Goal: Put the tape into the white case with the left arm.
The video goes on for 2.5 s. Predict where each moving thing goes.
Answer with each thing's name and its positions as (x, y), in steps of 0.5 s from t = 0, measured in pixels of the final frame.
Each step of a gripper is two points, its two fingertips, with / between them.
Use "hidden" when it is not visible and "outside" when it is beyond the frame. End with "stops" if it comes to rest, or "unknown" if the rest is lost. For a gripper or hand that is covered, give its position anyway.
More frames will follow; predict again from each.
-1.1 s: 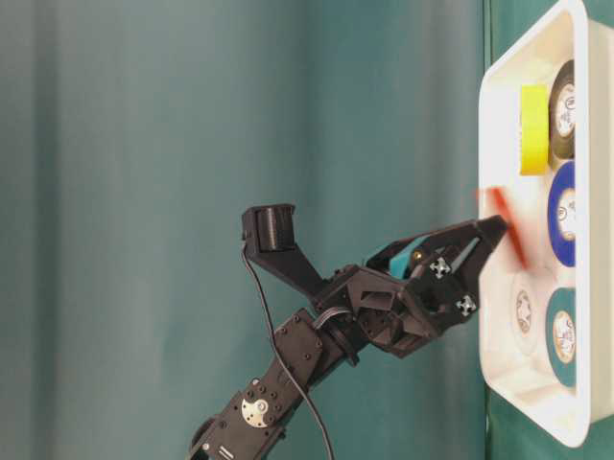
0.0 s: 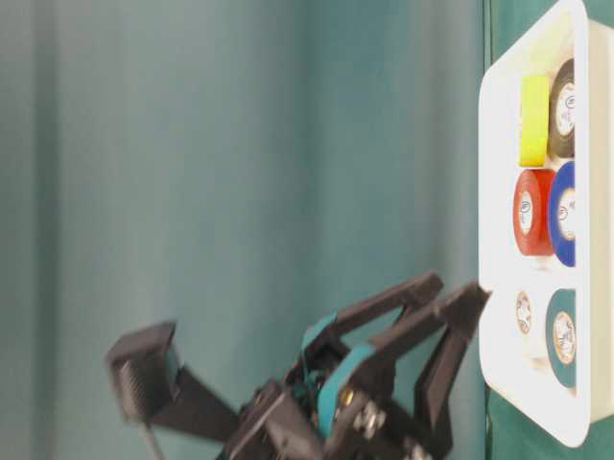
robot's left gripper: (423, 280)/(470, 296) (428, 371)/(466, 414) (420, 398)/(454, 449) outside outside outside

